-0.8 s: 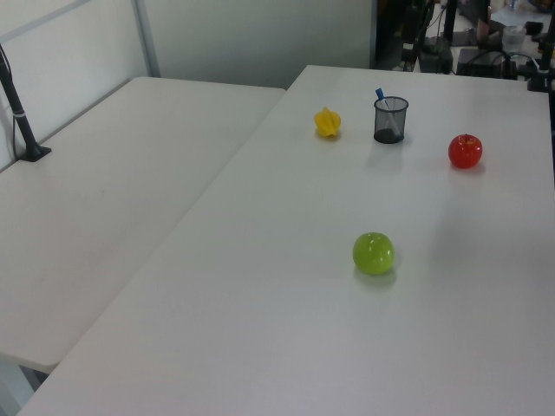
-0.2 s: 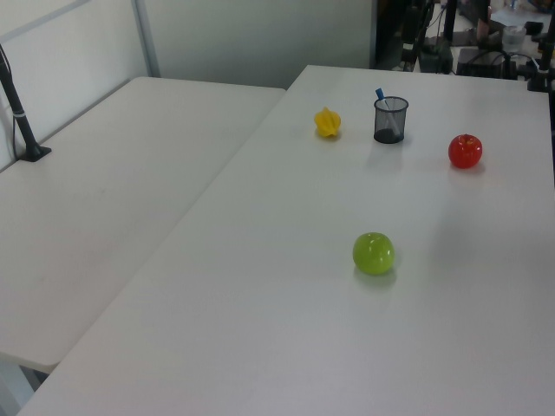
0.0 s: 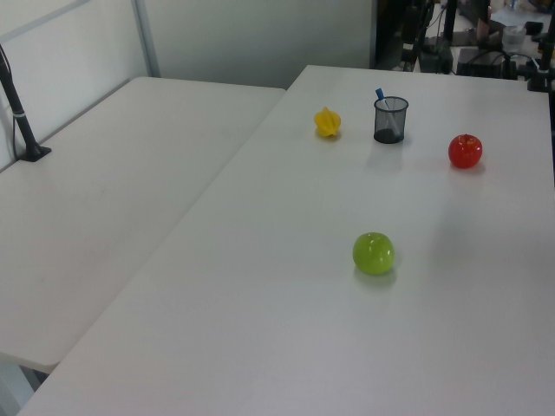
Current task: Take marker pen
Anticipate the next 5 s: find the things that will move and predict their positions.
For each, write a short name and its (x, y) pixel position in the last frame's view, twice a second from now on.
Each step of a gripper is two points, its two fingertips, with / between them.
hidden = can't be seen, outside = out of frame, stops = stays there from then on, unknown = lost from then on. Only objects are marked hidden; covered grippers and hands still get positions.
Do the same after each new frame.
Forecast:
blue and white marker pen: (388, 113) (388, 113) (388, 113) (388, 113) (388, 113) (388, 113) (388, 113) (388, 113) (389, 112) (389, 98) (389, 67)
gripper: (416, 45)/(405, 60) (416, 46)/(405, 60) (418, 41)/(406, 55) (406, 19)/(389, 31) (400, 26)/(380, 37) (393, 47)/(373, 59) (389, 66)/(370, 79) (387, 79)/(373, 91) (383, 87)/(374, 96) (379, 89)/(376, 93) (381, 35)/(377, 38)

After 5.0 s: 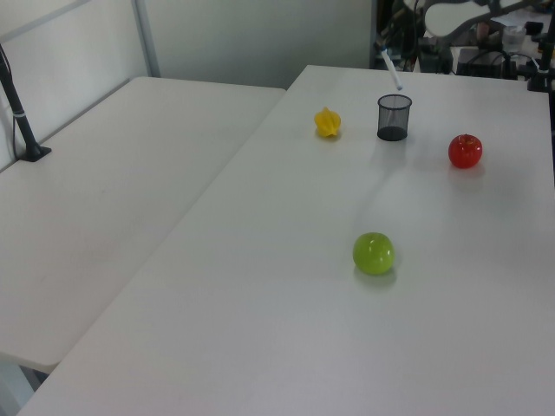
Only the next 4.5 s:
blue and white marker pen: (390, 66) (374, 78) (357, 103) (346, 156) (344, 201) (337, 220) stops
gripper: (381, 41)/(377, 44) (368, 32)/(364, 34) (343, 76)/(339, 78) (327, 132)/(323, 135) (323, 180)/(320, 183) (321, 186)/(314, 192) (323, 166)/(308, 179) (364, 126)/(349, 141) (440, 67)/(426, 82) (430, 48)/(415, 60)

